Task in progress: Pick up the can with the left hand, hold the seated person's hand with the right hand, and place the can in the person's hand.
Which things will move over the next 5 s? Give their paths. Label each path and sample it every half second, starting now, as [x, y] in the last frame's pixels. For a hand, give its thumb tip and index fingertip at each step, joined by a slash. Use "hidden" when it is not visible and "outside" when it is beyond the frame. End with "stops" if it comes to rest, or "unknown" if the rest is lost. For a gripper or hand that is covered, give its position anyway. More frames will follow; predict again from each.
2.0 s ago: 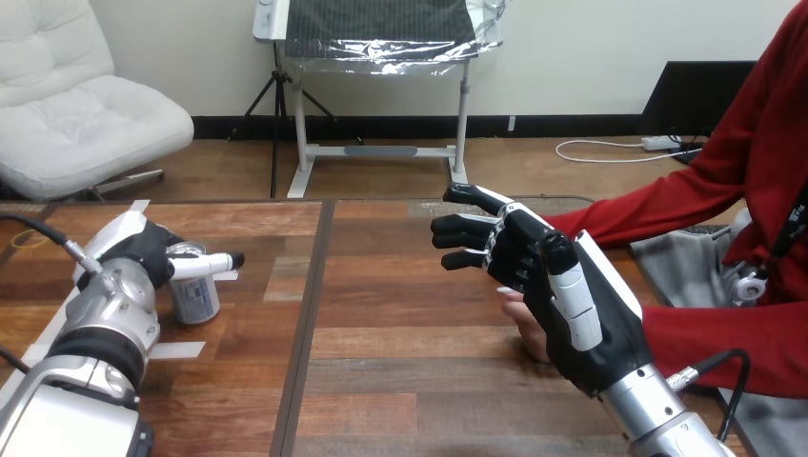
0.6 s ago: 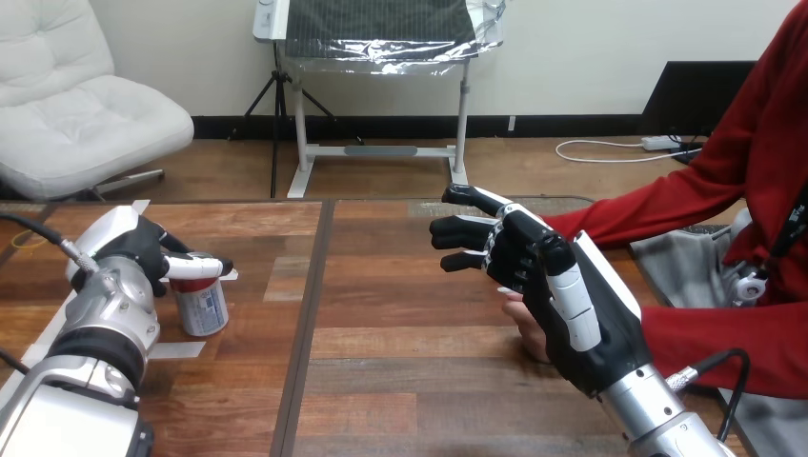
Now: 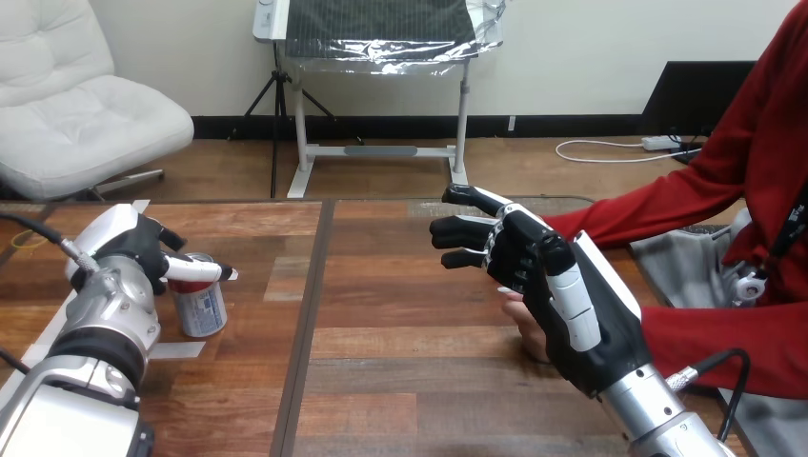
left robot hand: [231, 273]/[184, 244] [234, 279]/[175, 237] [237, 287]/[175, 241] [240, 295]/[178, 246] [243, 303]/[180, 250] [238, 319]/[178, 254] [228, 327]/[175, 257] [222, 320]/[177, 257] [215, 312]/[180, 258] [212, 308]/[181, 258] [209, 304]/[178, 254]

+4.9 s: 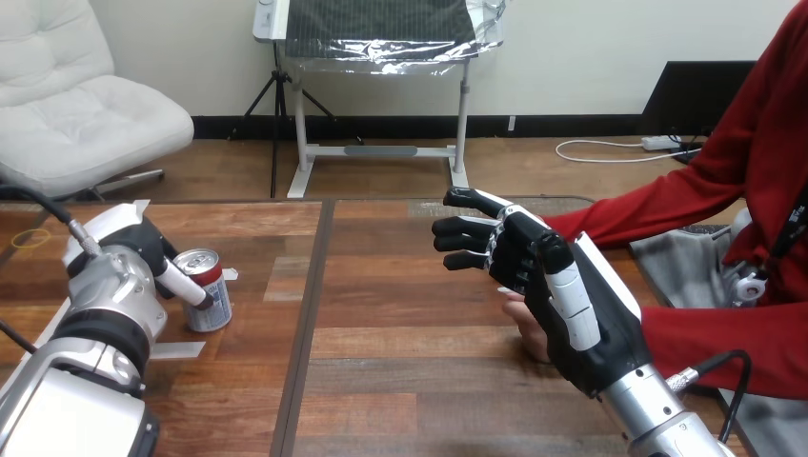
left robot hand: [211, 306]/[179, 256] [202, 297]/[173, 245] [200, 292]/[172, 244] [200, 292]/[173, 245] [201, 292]/[175, 247] [204, 295]/[176, 251] [208, 300]/[178, 255] [211, 301]/[178, 258] [214, 299]/[177, 258] [216, 296]/[177, 257] [219, 292]/[177, 257]

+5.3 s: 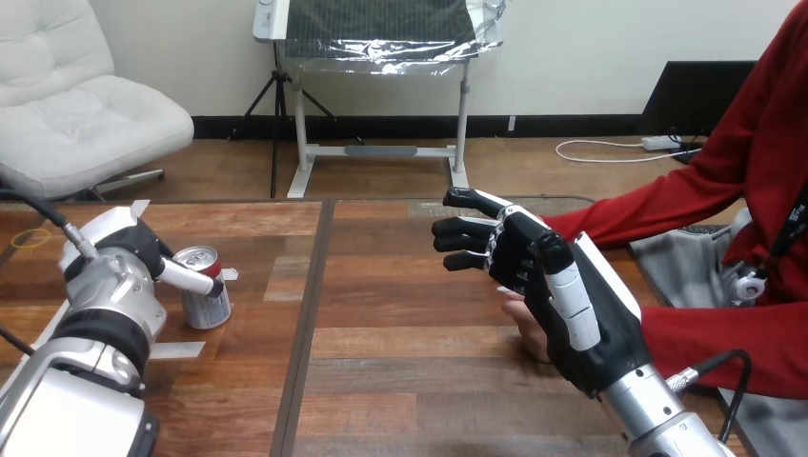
left robot hand: [221, 290]/[177, 256] [226, 285]/[178, 254] [227, 282]/[181, 252] [230, 280]/[184, 251] [235, 278]/[190, 249] [237, 280]/[196, 248] [234, 285]/[200, 249] [233, 289]/[204, 252] [236, 288]/[206, 253] [236, 285]/[205, 250] [234, 282]/[202, 247]

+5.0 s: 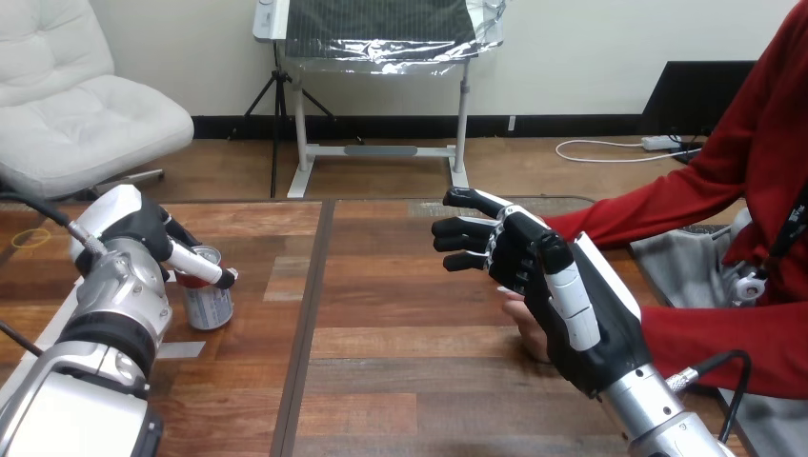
silver and red can: [206, 288] [206, 288] [206, 288] [207, 284] [218, 273] [228, 287] [238, 302] [248, 304] [258, 298] [268, 292] [270, 279]
left robot hand: [234, 282]/[202, 247] [234, 282]/[202, 247] [234, 282]/[202, 247] [235, 279]/[203, 244] [246, 268]/[215, 232] [256, 281]/[224, 246] [265, 295]/[234, 260] [275, 298]/[243, 261] [285, 293]/[252, 254] [295, 288]/[261, 246] [298, 277]/[263, 233]
right robot hand: [548, 237]/[444, 198] [548, 237]/[444, 198] [548, 237]/[444, 198] [524, 250]/[442, 203] [494, 264]/[449, 218] [494, 280]/[470, 223] [494, 295]/[490, 227] [497, 308]/[503, 234] [502, 319]/[511, 244] [507, 329]/[518, 254] [516, 322]/[529, 245]
human hand on the left: [499, 290]/[502, 307] [499, 290]/[502, 307] [499, 290]/[502, 307] [499, 292]/[504, 309] [500, 298]/[505, 316] [497, 303]/[502, 320] [495, 307]/[499, 324] [492, 308]/[496, 325] [488, 307]/[493, 324] [485, 305]/[491, 322] [481, 305]/[488, 322]
human hand on the right: [500, 221]/[495, 236] [500, 221]/[495, 236] [500, 221]/[495, 236] [500, 221]/[495, 236] [496, 225]/[495, 236] [494, 227]/[495, 237] [491, 230]/[496, 237] stops

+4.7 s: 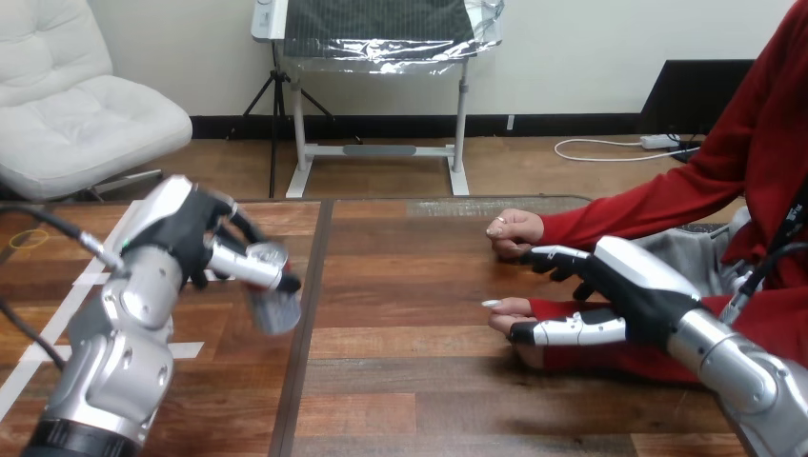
silver and red can: [271, 289] [268, 272] [265, 255] [263, 242] stops
left robot hand: [299, 287]/[265, 244] [297, 271]/[262, 226] [295, 255]/[260, 208] [293, 242]/[258, 194] stops
right robot hand: [509, 333]/[521, 258] [521, 314]/[534, 237] [532, 295]/[547, 217] [540, 283]/[555, 204] [543, 315]/[550, 230] [550, 346]/[548, 258] [562, 363]/[553, 273] [576, 372]/[562, 282] [593, 377]/[571, 286] [599, 376]/[577, 287] [602, 374]/[582, 285]
human hand on the left: [484, 304]/[490, 322] [479, 305]/[487, 323] [475, 306]/[484, 324] [472, 306]/[481, 324] [472, 307]/[481, 324] [471, 310]/[480, 326] [470, 313]/[480, 328] stops

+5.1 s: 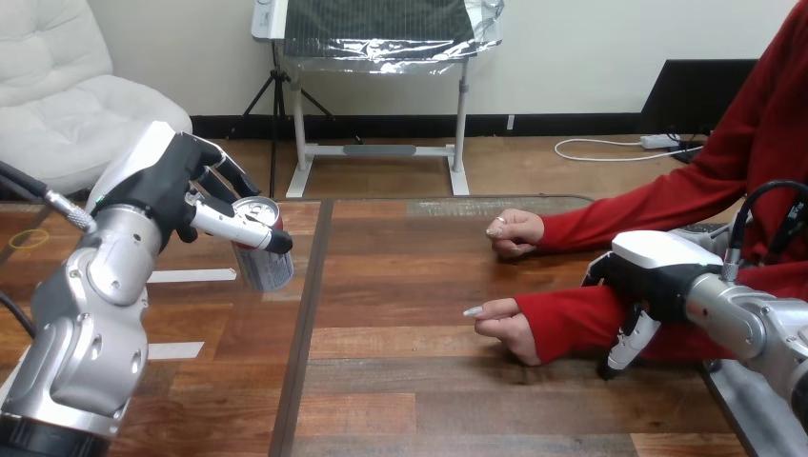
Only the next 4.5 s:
silver and red can: [263, 245] [263, 245] [263, 245] [263, 245] [263, 245] [263, 245] [264, 244] [267, 242] [276, 243] [292, 249]
left robot hand: [292, 245]/[258, 196] [292, 245]/[258, 196] [293, 245]/[258, 196] [293, 245]/[258, 196] [293, 245]/[258, 196] [293, 245]/[258, 196] [294, 244]/[259, 194] [296, 243]/[262, 192] [304, 244]/[271, 194] [321, 252]/[288, 199]
right robot hand: [602, 374]/[583, 284] [592, 370]/[578, 280] [584, 363]/[574, 276] [580, 351]/[573, 272] [572, 340]/[571, 265] [565, 333]/[569, 259] [555, 326]/[566, 252] [548, 323]/[562, 248] [543, 320]/[559, 246] [538, 319]/[554, 245]
human hand on the left: [465, 313]/[476, 328] [463, 312]/[474, 326] [461, 306]/[472, 320] [458, 294]/[469, 309] [456, 278]/[465, 295] [454, 265]/[462, 284] [448, 255]/[457, 274] [445, 250]/[453, 269] [440, 246]/[445, 270] [436, 240]/[432, 279]

